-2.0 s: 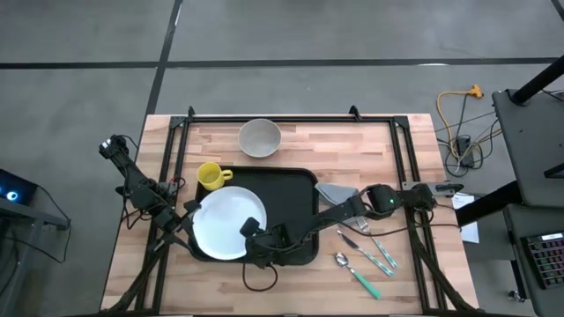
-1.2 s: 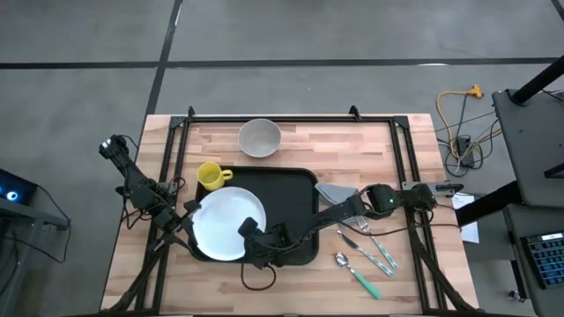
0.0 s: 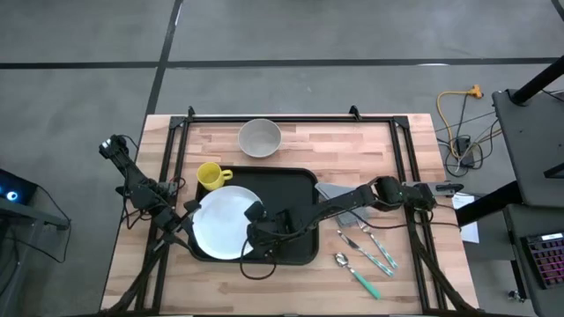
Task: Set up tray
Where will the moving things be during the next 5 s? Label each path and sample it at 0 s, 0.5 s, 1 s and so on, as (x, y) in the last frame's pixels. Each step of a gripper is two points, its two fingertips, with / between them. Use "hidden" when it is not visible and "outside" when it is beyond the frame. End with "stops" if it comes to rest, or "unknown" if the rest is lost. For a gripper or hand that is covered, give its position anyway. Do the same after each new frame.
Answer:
robot's right gripper: (261, 231)/(256, 225) (253, 195)/(252, 188) (261, 183)/(260, 176) (268, 179)/(266, 172) (275, 174)/(273, 167) (273, 169)/(271, 161) (274, 165)/(272, 158) (278, 153)/(277, 146) stops

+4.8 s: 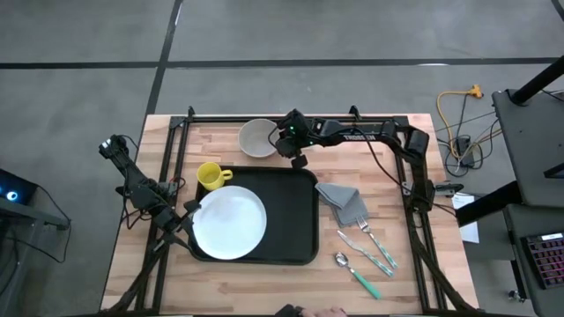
grey bowl: (260, 138) (261, 138) (261, 138) (268, 132) (271, 131) (265, 145) (257, 166) (250, 184) (243, 196) (237, 205) (231, 213)
robot's right gripper: (279, 150)/(276, 144) (280, 148)/(278, 141) (278, 151)/(276, 144) (279, 150)/(277, 145) (281, 147)/(281, 147) (277, 163)/(277, 163) (271, 183)/(271, 183) (267, 201)/(267, 201) (259, 213)/(259, 213) (252, 222)/(252, 222) (250, 228)/(250, 228)

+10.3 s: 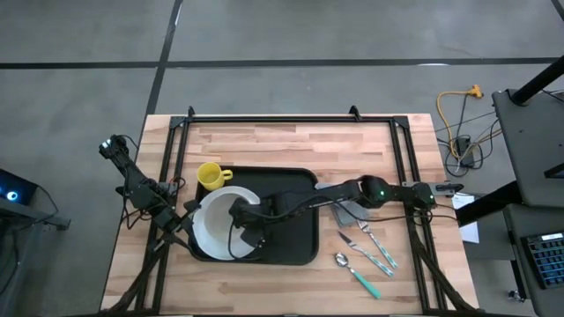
robot's right gripper: (250, 227)/(246, 224) (258, 226)/(252, 220) (287, 220)/(283, 215) (298, 222)/(295, 216) (313, 229)/(310, 222) (327, 222)/(325, 215) (346, 211)/(345, 204) (344, 211)/(343, 204) (345, 212)/(344, 205) (344, 216)/(341, 204) (343, 210)/(340, 198)

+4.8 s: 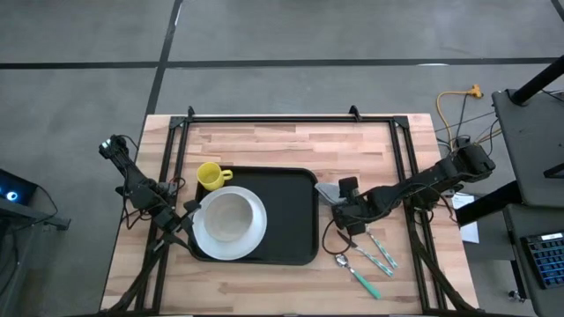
grey cloth napkin: (345, 203) (345, 203) (344, 203) (341, 191) (326, 152) (318, 152) (310, 125) (299, 124) (296, 158) (295, 183) (294, 200)
robot's right gripper: (341, 210)/(339, 198) (344, 208)/(341, 197) (340, 203)/(340, 202) (338, 176)/(338, 176) (331, 131)/(331, 131) (312, 154)/(312, 154) (315, 105)/(315, 105) (294, 132)/(294, 132) (298, 166)/(298, 166) (296, 195)/(296, 195) (299, 217)/(299, 217)

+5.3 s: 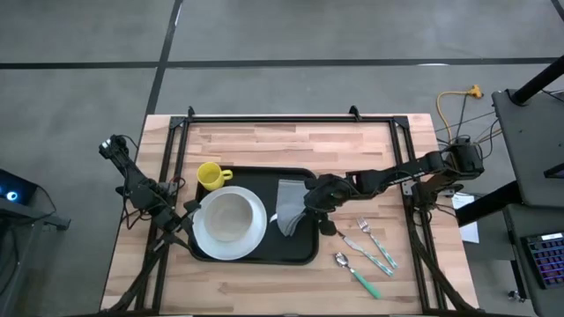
robot's right gripper: (300, 218)/(300, 218) (301, 222)/(301, 221) (303, 222)/(303, 221) (303, 223)/(303, 221) (303, 223)/(303, 221) (304, 225)/(302, 220) (321, 227)/(318, 217) (305, 225)/(300, 215) (303, 231)/(299, 222) (293, 238)/(290, 229) (298, 236)/(294, 227)

